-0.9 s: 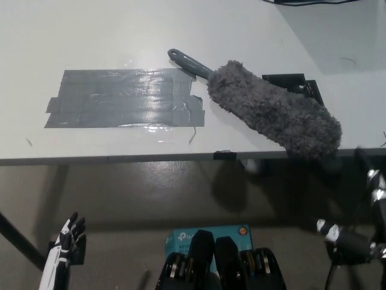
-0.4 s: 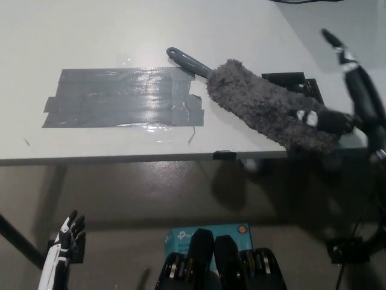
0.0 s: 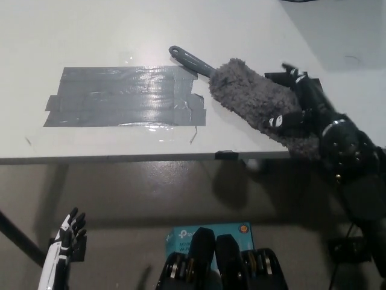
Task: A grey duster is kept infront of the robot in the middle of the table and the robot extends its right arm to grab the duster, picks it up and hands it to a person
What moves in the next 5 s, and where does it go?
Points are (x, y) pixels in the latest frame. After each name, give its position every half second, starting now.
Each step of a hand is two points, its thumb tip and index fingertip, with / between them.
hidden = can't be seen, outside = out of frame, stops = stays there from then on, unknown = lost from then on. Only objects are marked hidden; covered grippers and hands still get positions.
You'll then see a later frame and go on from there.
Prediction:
grey duster: (264, 105) (264, 105) (264, 105) (267, 104) (280, 104) (295, 109) (299, 114) (273, 135) (248, 174) (259, 158) (267, 135)
left robot hand: (69, 228)/(76, 208) (71, 223)/(78, 202) (73, 216)/(80, 195) (73, 208)/(80, 185) (73, 203)/(80, 180) (74, 200)/(80, 177) (74, 201)/(80, 178) (74, 201)/(80, 178) (74, 201)/(80, 178) (74, 200)/(80, 177) (73, 195)/(80, 172)
right robot hand: (263, 124)/(283, 65) (256, 126)/(263, 76) (261, 121)/(264, 76) (265, 121)/(269, 77) (276, 118)/(284, 82) (293, 122)/(298, 96) (295, 124)/(295, 110) (269, 149)/(263, 138) (240, 176)/(217, 174) (253, 157)/(226, 150) (265, 129)/(233, 118)
human hand: outside outside outside outside outside outside outside outside outside (264, 29)/(229, 47) (274, 43)/(247, 51)

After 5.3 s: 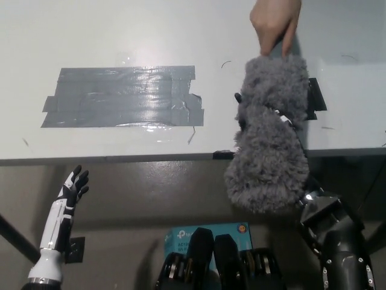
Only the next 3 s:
grey duster: (270, 120) (255, 117) hidden hidden hidden hidden hidden
left robot hand: (73, 190)/(80, 166) (73, 189)/(79, 165) (73, 186)/(79, 163) (73, 184)/(80, 160) (74, 188)/(81, 164) (74, 203)/(82, 179) (75, 207)/(82, 184)
right robot hand: (272, 109)/(237, 95) (253, 108)/(218, 97) (276, 110)/(234, 89) (308, 122)/(265, 88) (330, 169)/(311, 135) (313, 214)/(321, 181) (298, 225)/(316, 186)
human hand: (285, 56)/(265, 56) (263, 52)/(244, 51) outside outside outside outside outside

